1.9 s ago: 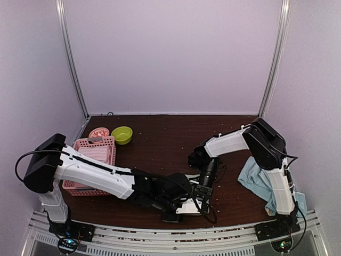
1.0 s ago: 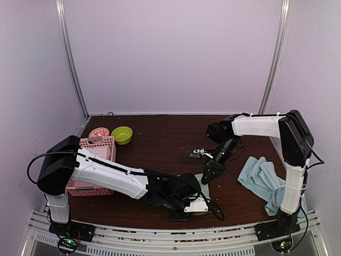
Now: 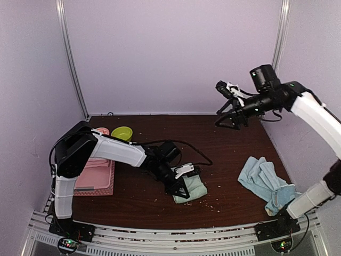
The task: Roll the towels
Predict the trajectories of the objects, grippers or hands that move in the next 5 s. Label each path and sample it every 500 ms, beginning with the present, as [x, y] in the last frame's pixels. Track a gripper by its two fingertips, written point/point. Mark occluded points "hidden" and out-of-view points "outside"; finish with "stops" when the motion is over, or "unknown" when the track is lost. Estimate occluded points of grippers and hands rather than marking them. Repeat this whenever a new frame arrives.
robot's left gripper: [188, 196]/[188, 197] [189, 196]/[189, 196] [189, 196]/[189, 196] [173, 180]/[177, 185] [170, 159]/[175, 173] [184, 192]/[184, 204] [181, 189]/[181, 203] [184, 194]/[184, 198] [192, 197]/[192, 198] stops
robot's right gripper: [215, 126]/[217, 115] [210, 203]/[207, 189] [198, 202]/[195, 191] [194, 198]/[193, 196] [192, 195]/[192, 194] [192, 195]/[192, 194] [192, 195]/[192, 195] [193, 195]/[193, 194] [212, 135]/[211, 127] [222, 204]/[217, 191] [203, 201]/[201, 188]

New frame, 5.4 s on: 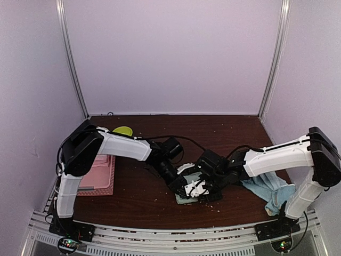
light green towel: [192, 188] [189, 190] [189, 190] [191, 190] [197, 191] [200, 192] [199, 192] [197, 193] stops
robot's left gripper: [187, 195]/[189, 197] [160, 147]/[167, 157] [186, 185]/[185, 199] [187, 195]/[186, 198] [195, 198]/[195, 200] [196, 195]/[196, 196] [195, 195]/[196, 195] [191, 191]/[193, 194] [169, 142]/[174, 154] [191, 185]/[191, 198] [195, 191]/[194, 199]
robot's right gripper: [199, 199]/[198, 195] [195, 198]/[195, 196] [194, 196]/[194, 195] [195, 197]/[195, 196] [204, 137]/[204, 131] [226, 164]/[220, 148] [210, 205]/[206, 188] [203, 198]/[201, 192] [199, 195]/[198, 192] [200, 195]/[199, 194] [201, 197]/[201, 196]

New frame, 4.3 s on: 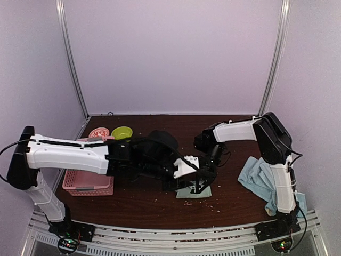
light green towel: [193, 190] [195, 191] [197, 192] [199, 190] [196, 186] [195, 187] [193, 187] [186, 186] [179, 186] [180, 187] [181, 188]
robot's left gripper: [190, 169]/[191, 184] [194, 188]/[193, 200] [196, 191]/[195, 196] [196, 189]/[196, 193] [193, 187]/[194, 189] [192, 187]/[193, 188] [191, 187]/[192, 188] [169, 172]/[173, 179] [172, 162]/[176, 177] [178, 178]/[180, 193] [183, 184]/[184, 198]
robot's right gripper: [198, 193]/[198, 192] [200, 196]/[200, 195] [205, 188]/[203, 185] [221, 124]/[221, 115] [223, 172]/[218, 161] [215, 192]/[213, 178] [205, 192]/[202, 181] [194, 188]/[193, 183] [190, 188]/[189, 185] [191, 192]/[190, 190] [191, 193]/[191, 191]

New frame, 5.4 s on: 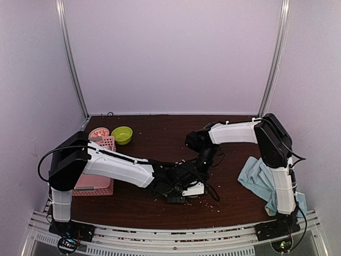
light green towel: [182, 188] [183, 191] [161, 162] [121, 145] [99, 151] [96, 164] [97, 163] [97, 163] [96, 165] stops
robot's left gripper: [183, 186]/[183, 195] [185, 189]/[184, 195] [161, 158]/[162, 164] [118, 141]/[120, 146] [95, 146]/[97, 151] [95, 162]/[95, 167] [96, 159]/[97, 163] [97, 158]/[98, 166] [96, 151]/[97, 171] [92, 155]/[93, 176] [83, 132]/[88, 154]
robot's right gripper: [192, 194]/[191, 191] [202, 188]/[197, 175] [214, 168]/[216, 154] [211, 170]/[213, 157] [211, 172]/[211, 159] [212, 174]/[211, 161] [213, 176]/[212, 163] [214, 177]/[212, 164] [215, 179]/[212, 166] stops

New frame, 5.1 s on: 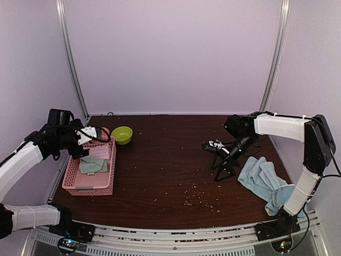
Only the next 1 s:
robot's left gripper: [82, 127]/[88, 149] [86, 100]/[105, 104] [104, 100]/[123, 105]
robot's right gripper: [215, 181]/[212, 169] [212, 160]/[218, 149] [245, 104]/[260, 104]

